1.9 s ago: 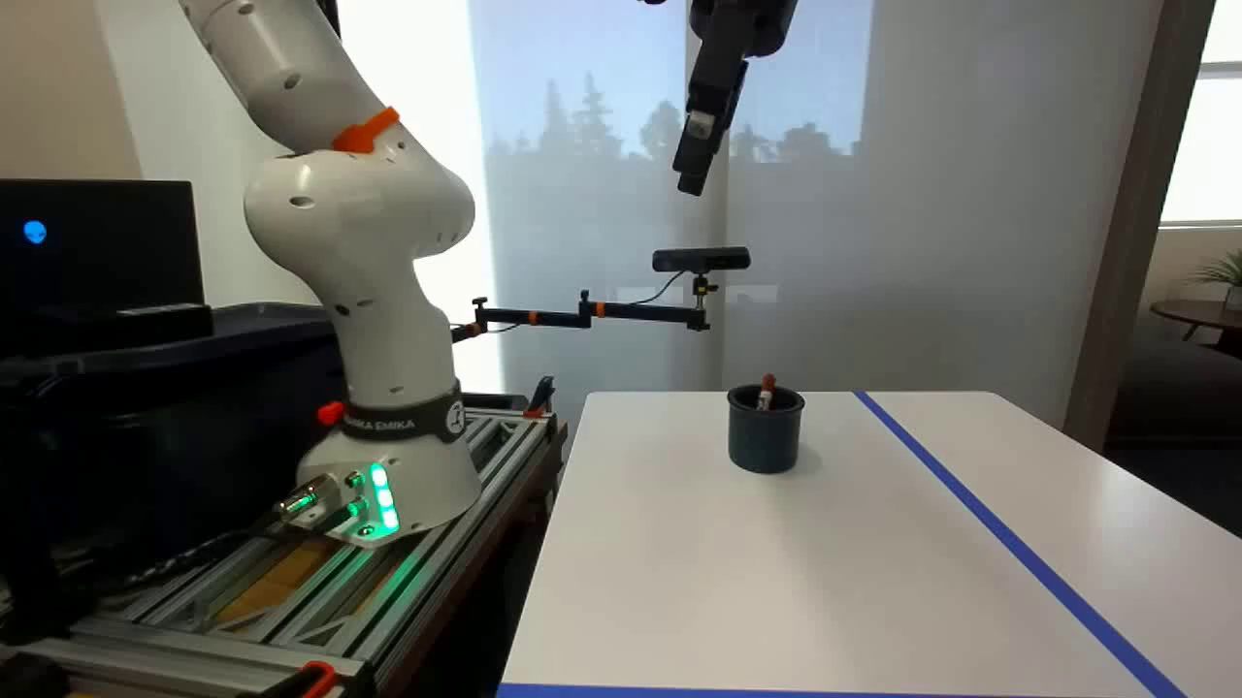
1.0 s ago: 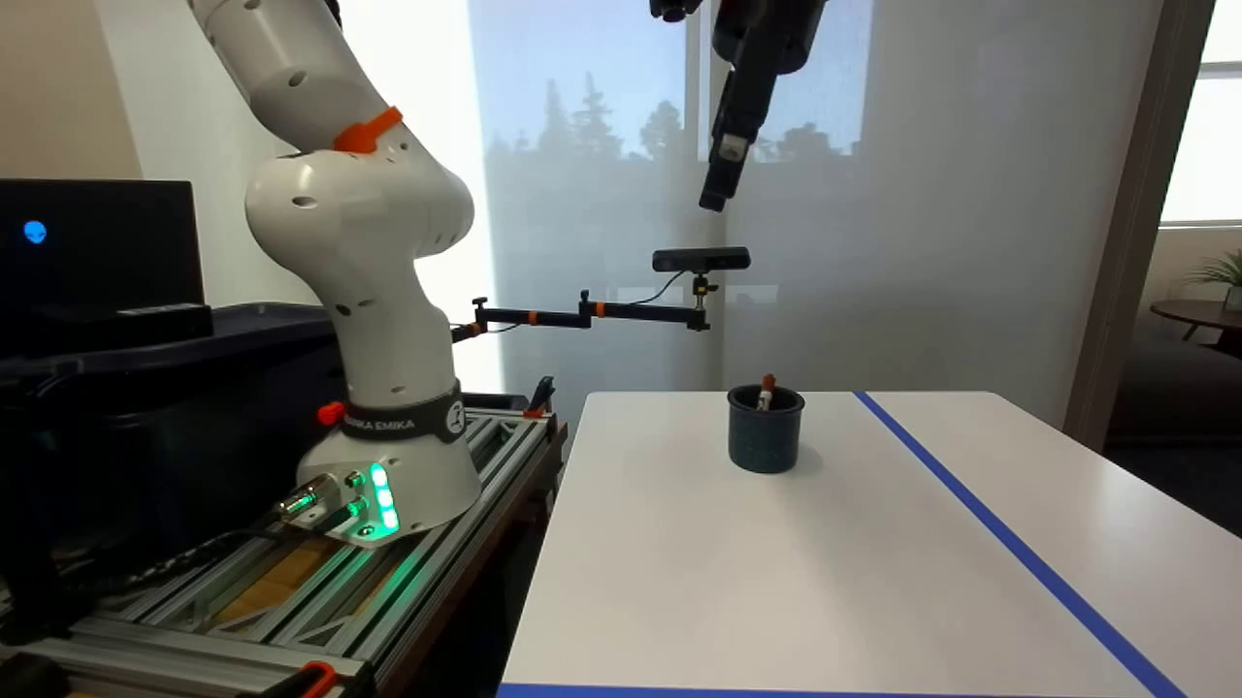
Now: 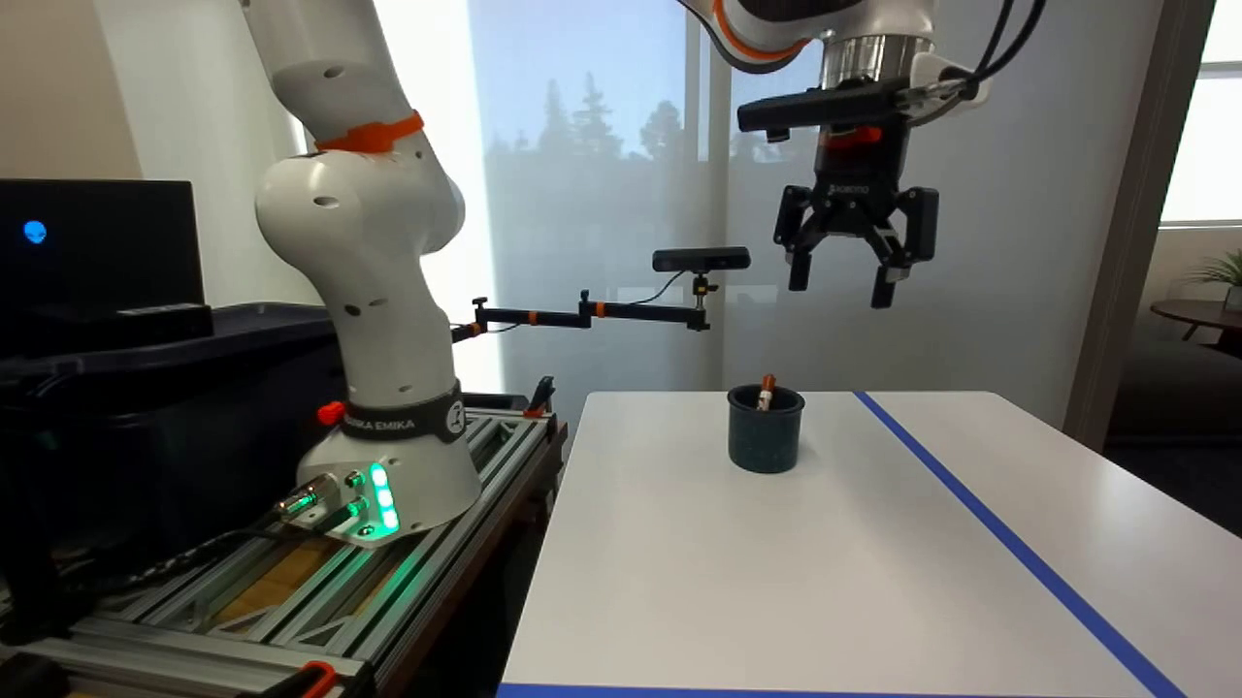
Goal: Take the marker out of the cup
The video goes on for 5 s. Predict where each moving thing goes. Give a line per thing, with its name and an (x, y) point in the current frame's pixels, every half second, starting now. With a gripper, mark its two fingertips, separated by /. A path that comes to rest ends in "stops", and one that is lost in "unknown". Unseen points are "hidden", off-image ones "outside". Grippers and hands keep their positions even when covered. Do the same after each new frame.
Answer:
gripper: (879, 308)/(801, 292) (852, 328)/(772, 310) (814, 332)/(742, 316) (811, 333)/(741, 321) (817, 341)/(746, 328) (821, 349)/(752, 335) (823, 354)/(758, 344) (816, 373)/(754, 363) (795, 379)/(760, 373) (783, 386)/(754, 380) (771, 390)/(745, 384)

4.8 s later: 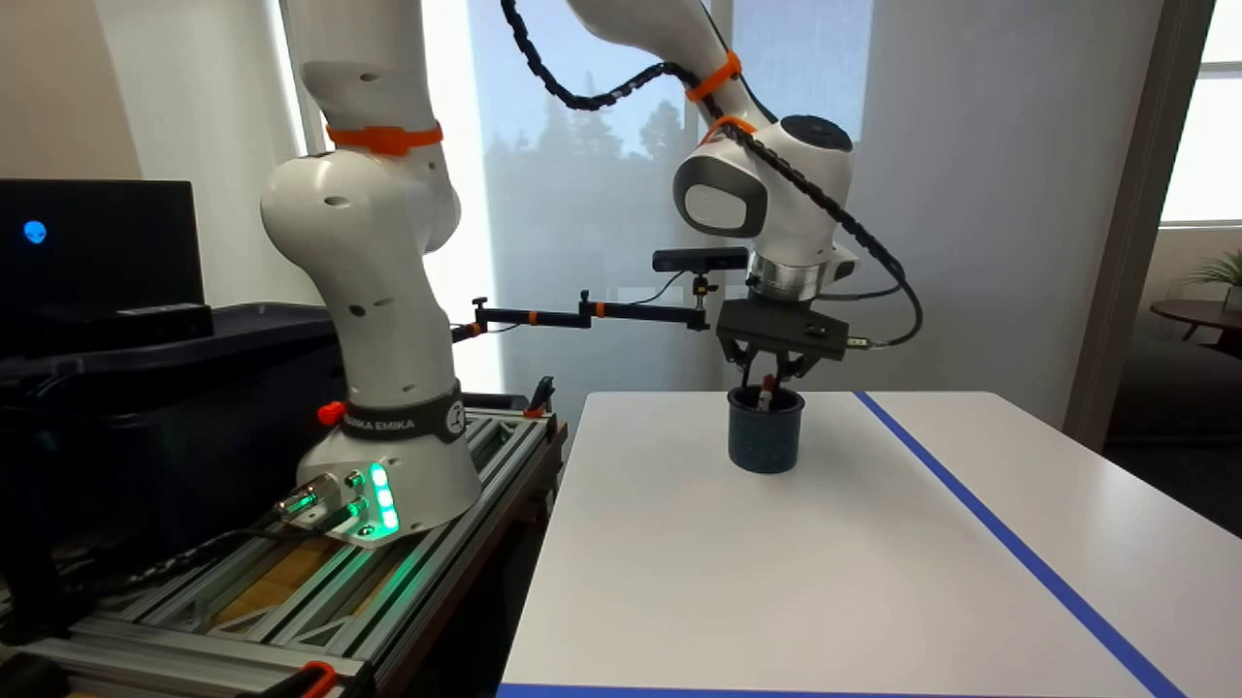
red-capped marker: (763, 417) (763, 417) (763, 417) (763, 417) (762, 417) (763, 415) (779, 392) (805, 352) (827, 364) (845, 421) (849, 456)
gripper: (773, 390)/(745, 383) (776, 390)/(749, 385) (779, 397)/(752, 391) (775, 399)/(748, 395) (776, 401)/(749, 397) (768, 401)/(756, 400) (775, 381)/(762, 380) (798, 333)/(784, 333) (844, 339)/(829, 338) (858, 410)/(842, 406) (860, 469)/(844, 464)

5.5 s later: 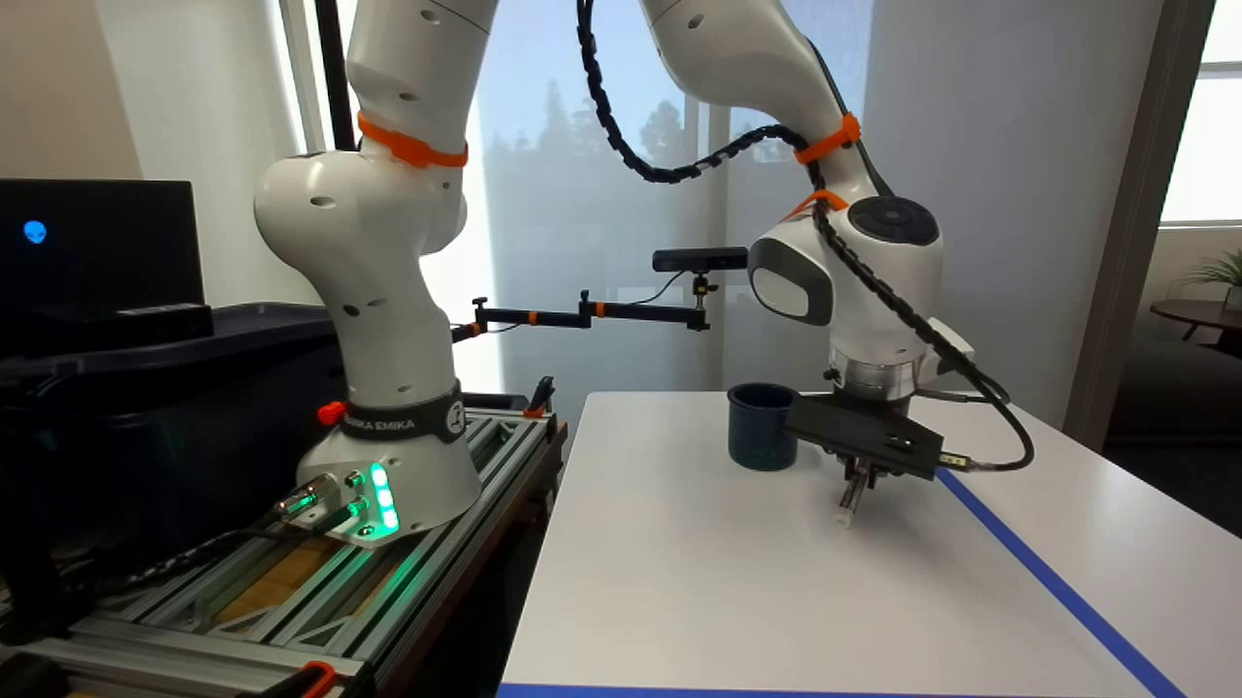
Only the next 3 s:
red-capped marker: (854, 489) (833, 493) (840, 494) (871, 504) (917, 519) (966, 535) (1016, 550)
gripper: (868, 482)/(850, 476) (900, 452)/(838, 439) (897, 399)/(827, 376) (896, 377)/(837, 349) (835, 379)/(791, 344) (831, 375)/(794, 347) (827, 382)/(791, 355)

